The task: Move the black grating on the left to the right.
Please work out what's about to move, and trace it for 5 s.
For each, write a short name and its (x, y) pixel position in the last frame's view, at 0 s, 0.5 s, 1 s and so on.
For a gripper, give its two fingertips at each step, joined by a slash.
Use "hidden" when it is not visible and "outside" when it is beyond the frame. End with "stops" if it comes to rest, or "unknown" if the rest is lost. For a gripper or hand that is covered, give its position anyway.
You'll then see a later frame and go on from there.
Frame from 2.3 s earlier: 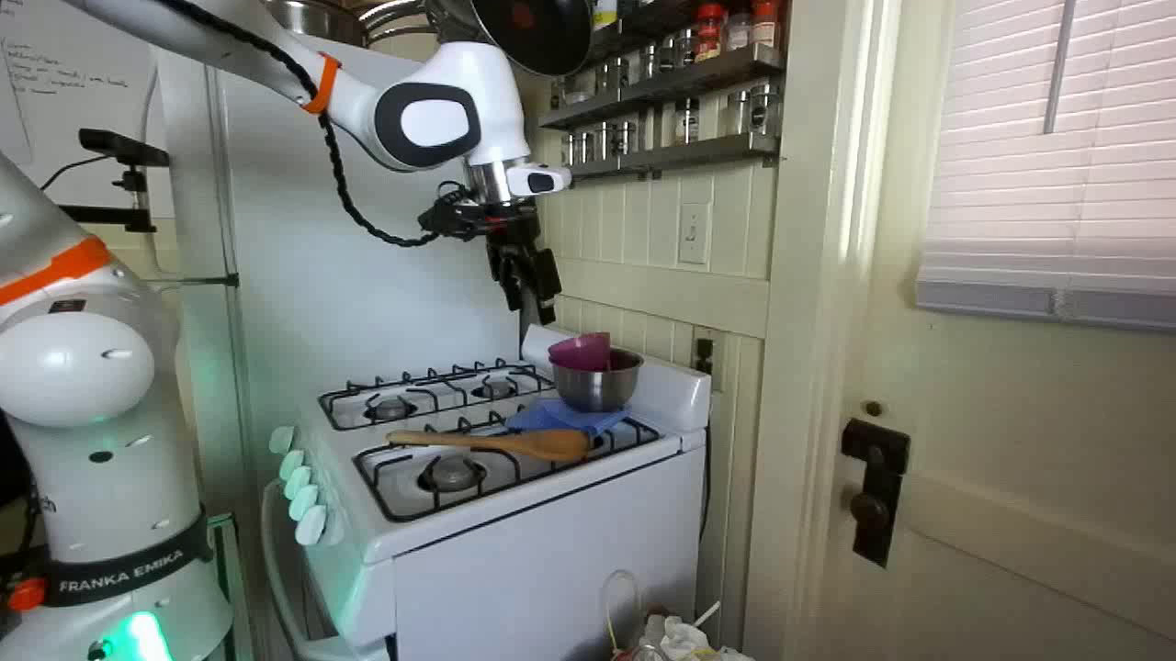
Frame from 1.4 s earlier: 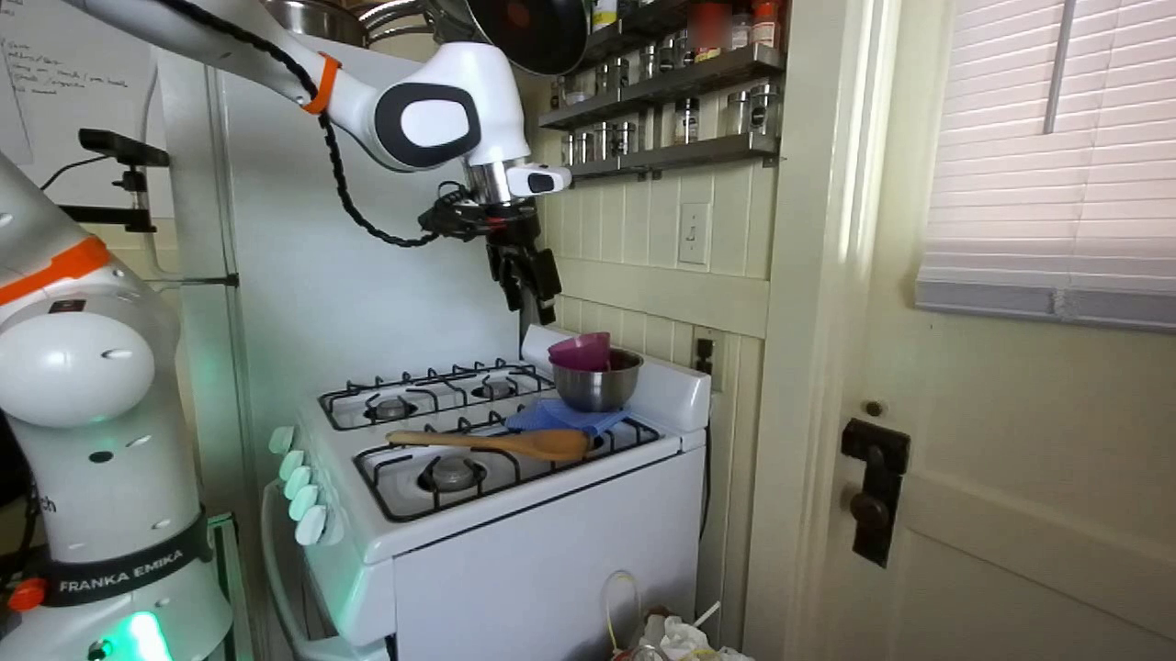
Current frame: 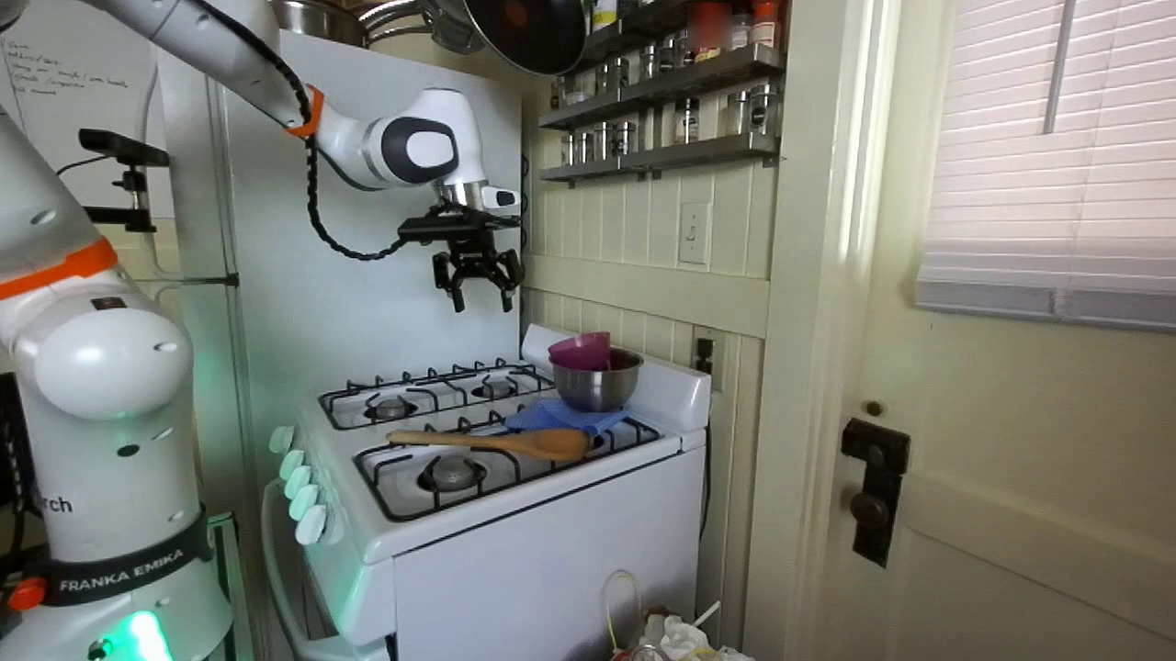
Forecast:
gripper: (507, 311)/(463, 312) (499, 316)/(454, 320) (502, 319)/(457, 322) (472, 348)/(427, 348) (467, 371)/(423, 372) (480, 372)/(440, 376) (469, 364)/(428, 363) (463, 365)/(422, 361) (465, 368)/(425, 363) (457, 377)/(420, 371) (472, 388)/(435, 384)

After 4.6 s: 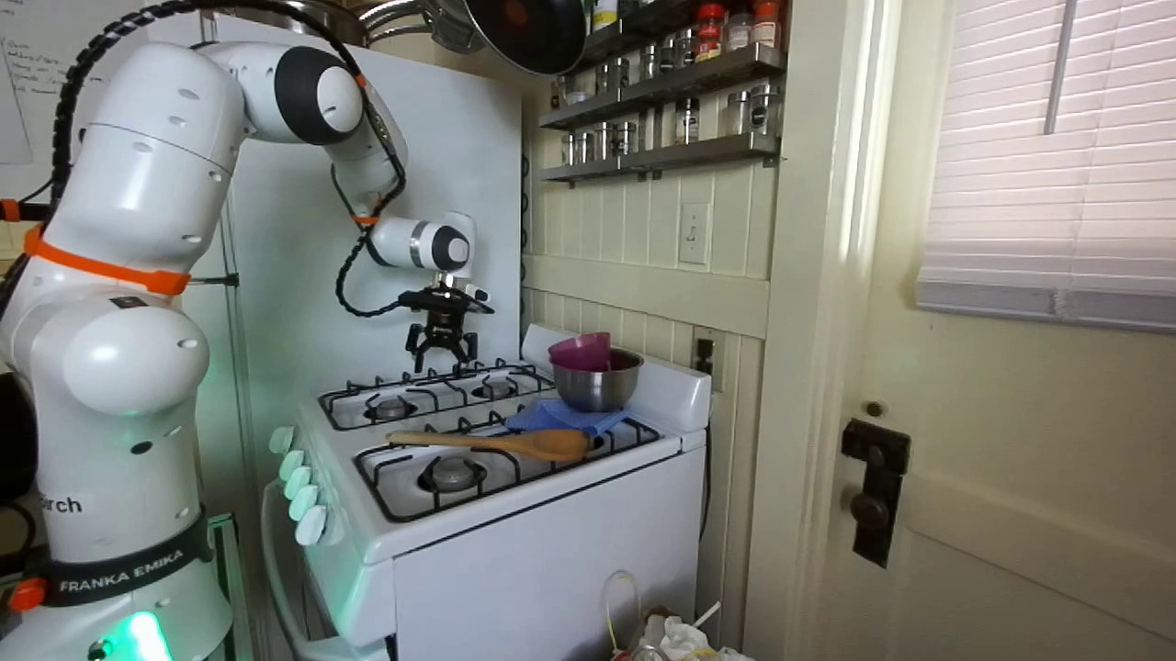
black stove grate: (437, 393) (437, 393) (437, 393) (437, 392) (437, 384) (432, 370) (423, 355) (421, 351) (417, 360) (412, 353) (403, 350)
gripper: (459, 379)/(421, 373) (473, 390)/(436, 386) (460, 396)/(439, 394) (447, 400)/(445, 399) (450, 391)/(450, 391) (445, 378)/(445, 378) (434, 363)/(434, 363) (433, 360)/(433, 360) (431, 373)/(431, 373) (423, 363)/(423, 363) (421, 350)/(421, 350)

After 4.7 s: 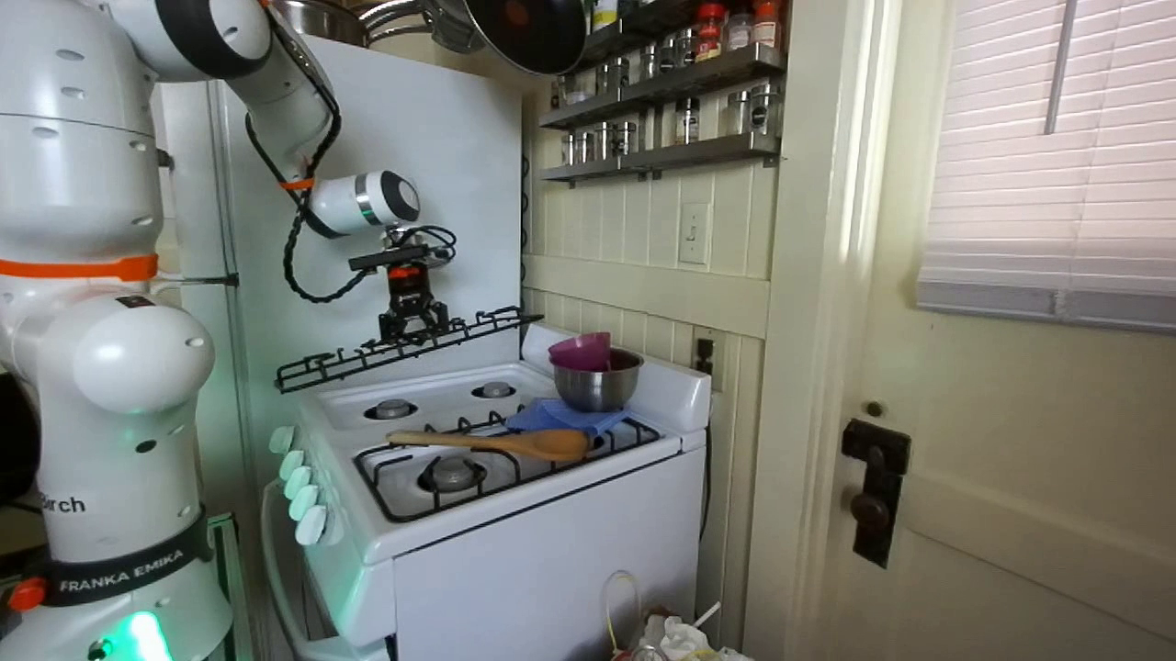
black stove grate: (410, 347) (397, 352) (384, 358) (377, 361) (394, 359) (403, 368) (416, 381) (428, 394) (437, 407) (440, 416) (465, 420)
gripper: (421, 356)/(421, 356) (414, 348)/(414, 348) (390, 364)/(390, 364) (393, 371)/(393, 371) (404, 370)/(404, 370) (397, 385)/(397, 385) (396, 397)/(396, 397) (417, 398)/(417, 398) (431, 411)/(431, 411) (431, 419)/(431, 419) (455, 435)/(455, 435)

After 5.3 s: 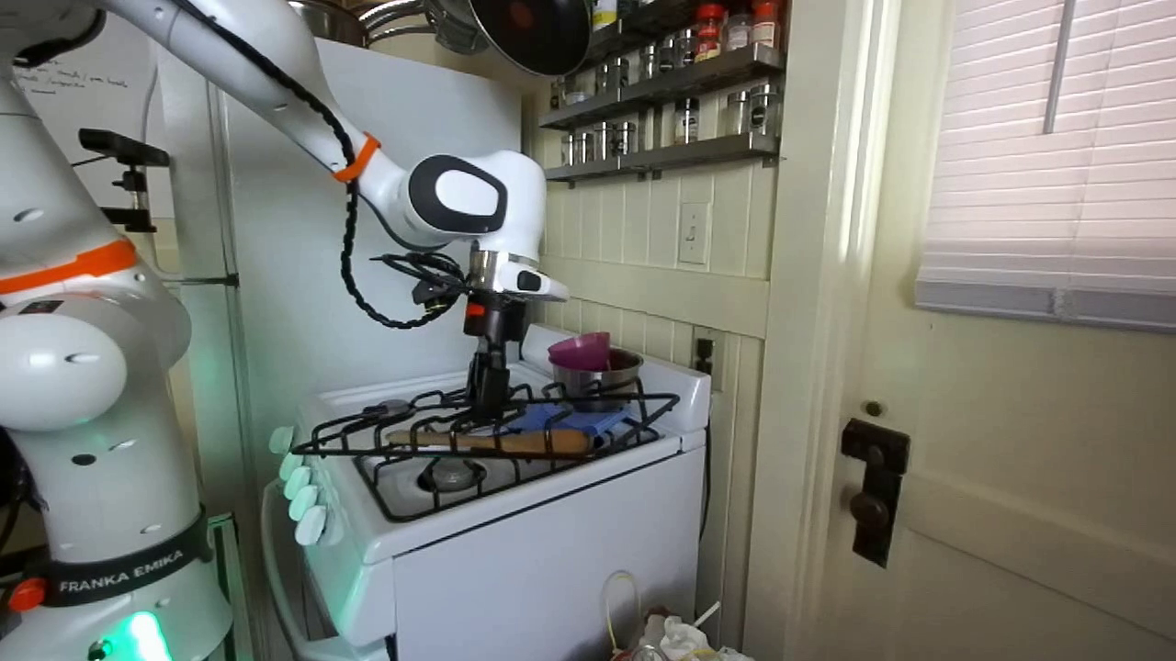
black stove grate: (485, 420) (495, 422) (489, 425) (484, 436) (496, 443) (511, 446) (514, 445) (507, 437) stops
gripper: (478, 439)/(478, 439) (502, 433)/(502, 433) (489, 433)/(489, 433) (484, 446)/(484, 446) (492, 453)/(492, 453) (511, 453)/(511, 453) (513, 454)/(513, 454) (509, 446)/(509, 446) (503, 444)/(503, 444) (512, 440)/(499, 433) (522, 428)/(492, 414)

